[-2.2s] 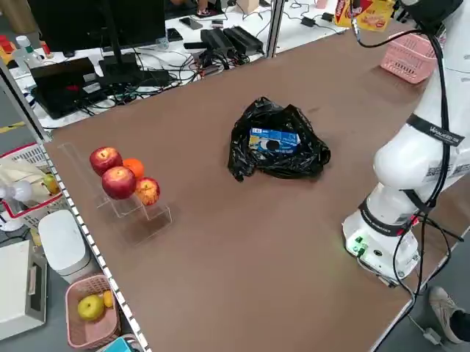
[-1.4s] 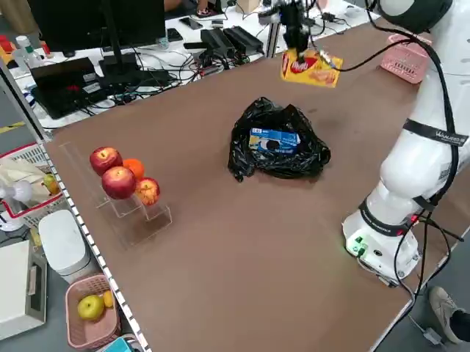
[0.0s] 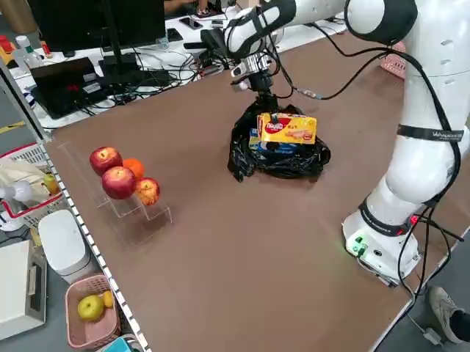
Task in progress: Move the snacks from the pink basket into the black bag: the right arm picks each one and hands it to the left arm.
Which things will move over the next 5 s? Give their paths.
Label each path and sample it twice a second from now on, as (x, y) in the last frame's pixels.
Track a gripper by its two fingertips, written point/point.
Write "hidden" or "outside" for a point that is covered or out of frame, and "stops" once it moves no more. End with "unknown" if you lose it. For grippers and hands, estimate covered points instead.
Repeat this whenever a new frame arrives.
left gripper: (275, 123)/(274, 117) (268, 100)/(258, 96) (269, 65)/(263, 60) (270, 33)/(268, 27) (272, 10)/(270, 5) outside outside outside outside outside outside
right gripper: outside outside outside (407, 37)/(415, 33) (407, 45)/(417, 42) (410, 49)/(420, 47) (414, 53)/(424, 51) (414, 55)/(424, 54) stops

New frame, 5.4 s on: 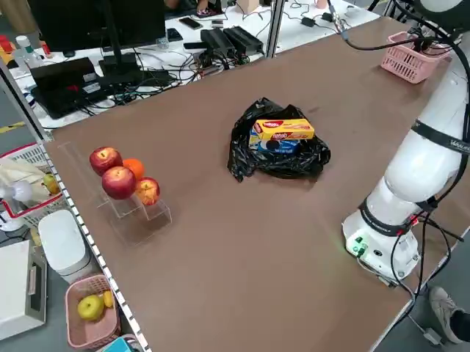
teal snack packet: hidden hidden hidden hidden hidden hidden hidden hidden (416, 32) (412, 27) (407, 22)
right gripper: (414, 58)/(424, 56) (415, 58)/(422, 57) (416, 58)/(421, 57) (416, 57)/(420, 56) (415, 55)/(418, 54) (414, 53)/(417, 52) (414, 46)/(417, 46) (414, 39)/(418, 39) (414, 32)/(418, 32) (410, 27)/(414, 26) (407, 22)/(411, 21)

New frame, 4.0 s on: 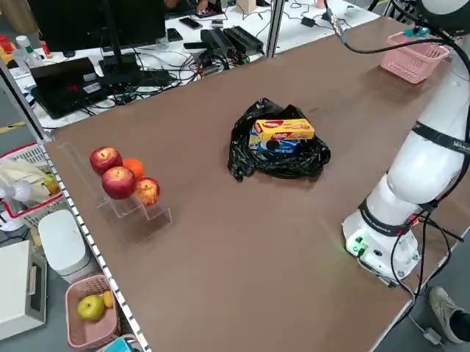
teal snack packet: (416, 32) (412, 27) (407, 22) (402, 18) (398, 16) (394, 15) (389, 13) (381, 12) (374, 10) stops
left gripper: outside outside outside (284, 11)/(280, 6) (302, 10)/(299, 5) (320, 9)/(317, 4) (339, 8)/(336, 3) outside outside outside outside
right gripper: (414, 32)/(418, 32) (410, 27)/(414, 26) (407, 22)/(411, 21) (403, 17)/(407, 15) (399, 15)/(402, 13) (394, 12)/(398, 11) (390, 10)/(393, 8) (384, 11)/(385, 8) (378, 11)/(377, 7) stops

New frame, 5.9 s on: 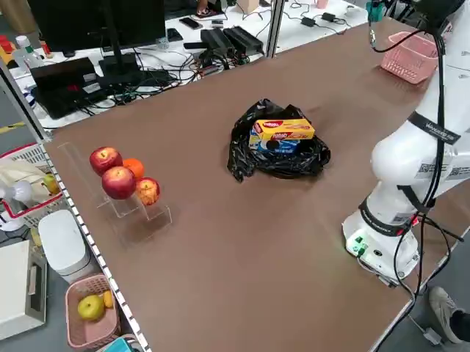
teal snack packet: (375, 11) (374, 12) (364, 16) (343, 26) (322, 44) (305, 95) (288, 126) (271, 157) (267, 162) stops
left gripper: (376, 4)/(369, 1) (375, 5)/(371, 2) (365, 9)/(363, 6) (342, 18)/(340, 14) (319, 34)/(318, 30) (300, 84)/(299, 80) (288, 104)/(286, 99) (277, 124)/(274, 117) (269, 97)/(266, 91) (261, 59)/(259, 53) (254, 21)/(253, 15)
right gripper: (383, 12)/(381, 6) (389, 14)/(386, 7) (392, 15)/(389, 8) outside outside outside outside outside outside outside outside

